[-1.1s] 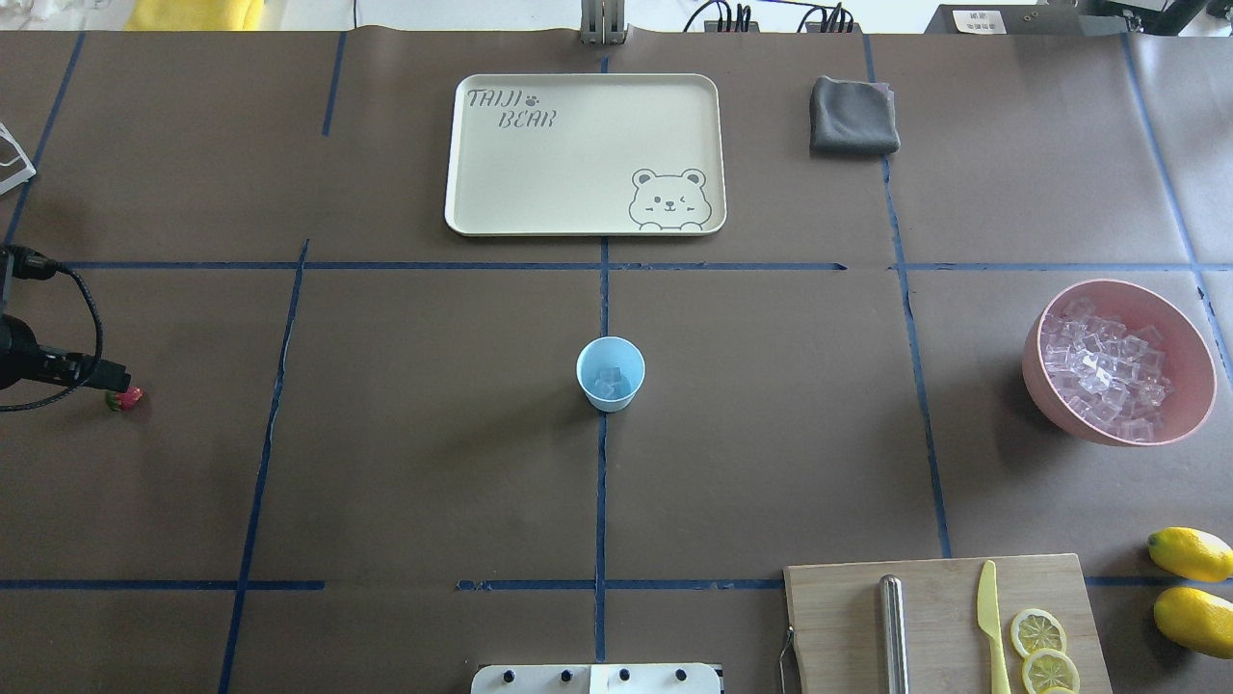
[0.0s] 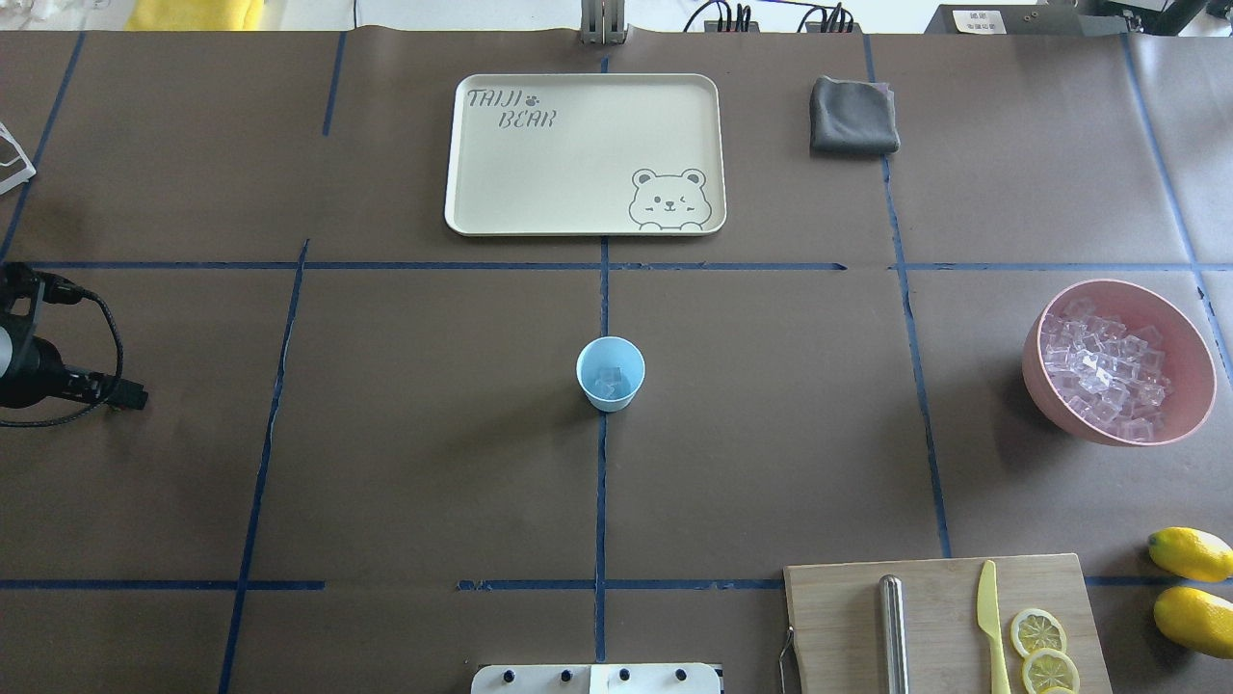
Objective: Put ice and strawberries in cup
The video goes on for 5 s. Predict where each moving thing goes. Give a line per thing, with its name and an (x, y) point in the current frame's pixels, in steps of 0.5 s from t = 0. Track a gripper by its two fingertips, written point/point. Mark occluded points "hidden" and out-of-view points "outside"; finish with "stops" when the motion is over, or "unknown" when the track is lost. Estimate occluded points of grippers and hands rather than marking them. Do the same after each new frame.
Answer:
red strawberry: hidden hidden (125, 399) (127, 399) (129, 398) (121, 387) (183, 358) (271, 328) (375, 340) (535, 346) (604, 342)
robot's left gripper: (81, 387)/(148, 399) (94, 380)/(160, 393) (110, 383)/(155, 392) (123, 388)/(144, 392) (131, 382)/(152, 386) (118, 366)/(138, 369) (114, 326)/(139, 330) (246, 293)/(275, 299) (425, 331)/(454, 334) (545, 332)/(572, 332) (601, 330)/(626, 329)

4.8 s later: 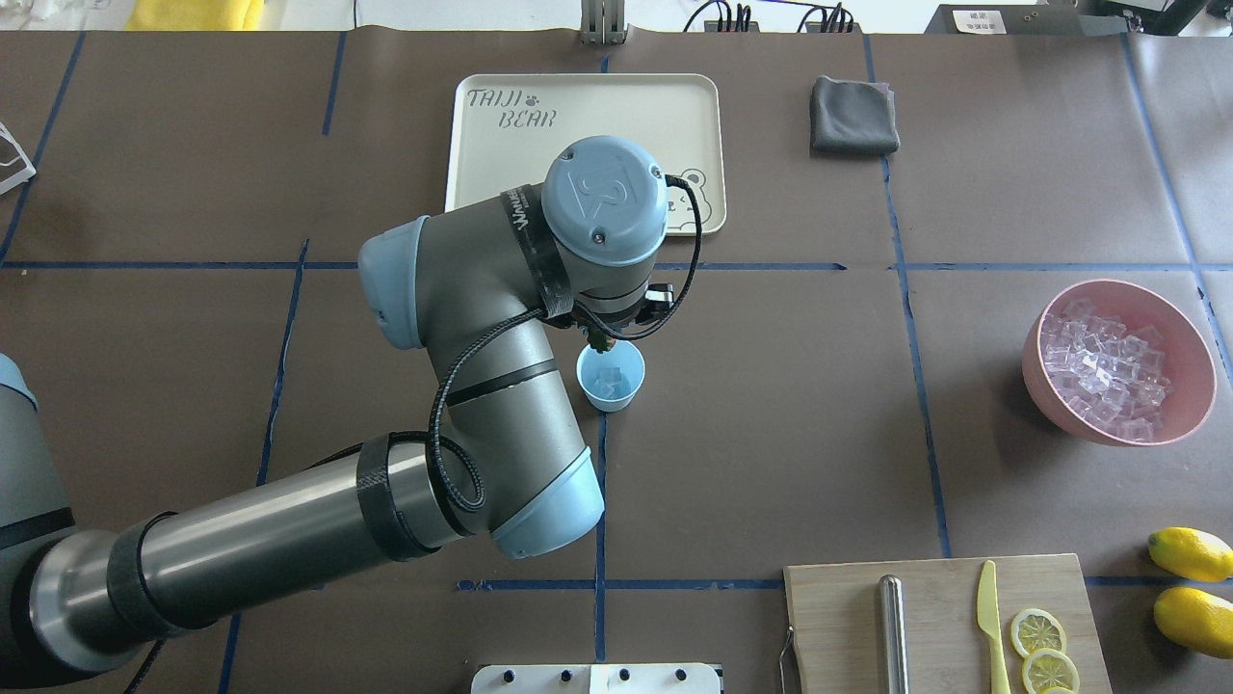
red strawberry: (601, 339) (610, 346) (616, 360) (620, 377) stops
robot's left gripper: (590, 327)/(615, 327) (602, 335)/(627, 334) (589, 339)/(627, 338) (567, 338)/(646, 337) (500, 337)/(579, 348) (315, 268)/(390, 294) (106, 213)/(174, 245) outside outside outside outside

